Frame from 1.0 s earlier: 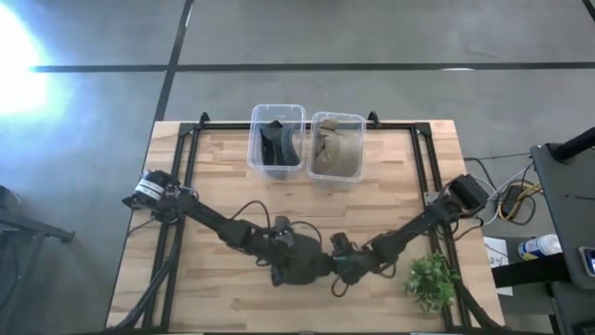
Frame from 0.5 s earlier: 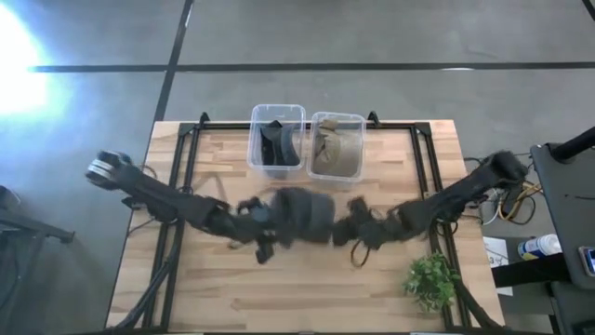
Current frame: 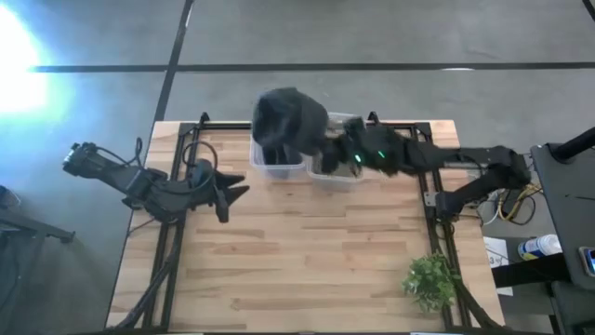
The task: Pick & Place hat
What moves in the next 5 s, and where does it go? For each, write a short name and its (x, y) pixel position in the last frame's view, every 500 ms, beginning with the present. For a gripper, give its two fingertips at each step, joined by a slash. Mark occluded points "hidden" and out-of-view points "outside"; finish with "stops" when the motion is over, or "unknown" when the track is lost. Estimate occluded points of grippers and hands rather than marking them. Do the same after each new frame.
dark gray hat: (290, 121) (286, 131) (283, 139) stops
robot's left gripper: (243, 177)/(247, 185) (247, 180)/(252, 187) (250, 182)/(255, 189) (249, 182)/(254, 189) (256, 193)/(258, 202) (250, 198)/(246, 209) (231, 193)/(227, 203) (232, 197)/(228, 206) (238, 198)/(237, 206) (238, 198)/(237, 205) (234, 189)/(234, 199)
robot's right gripper: (316, 141)/(316, 141) (295, 138)/(295, 138) (282, 149)/(282, 149) (277, 140)/(282, 136) (294, 151)/(298, 140) (320, 165)/(324, 156) (368, 160)/(373, 153) (368, 182)/(369, 173) (365, 191)/(366, 183) (365, 204)/(367, 196) (366, 206)/(368, 198)

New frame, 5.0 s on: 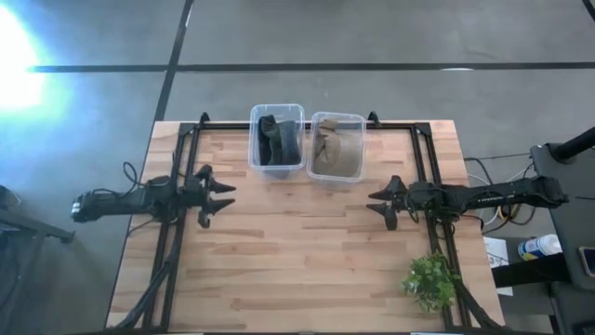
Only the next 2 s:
robot's right gripper: (366, 206)/(368, 198) (366, 206)/(368, 197) (366, 205)/(368, 197) (379, 205)/(377, 195) (380, 215)/(377, 203)

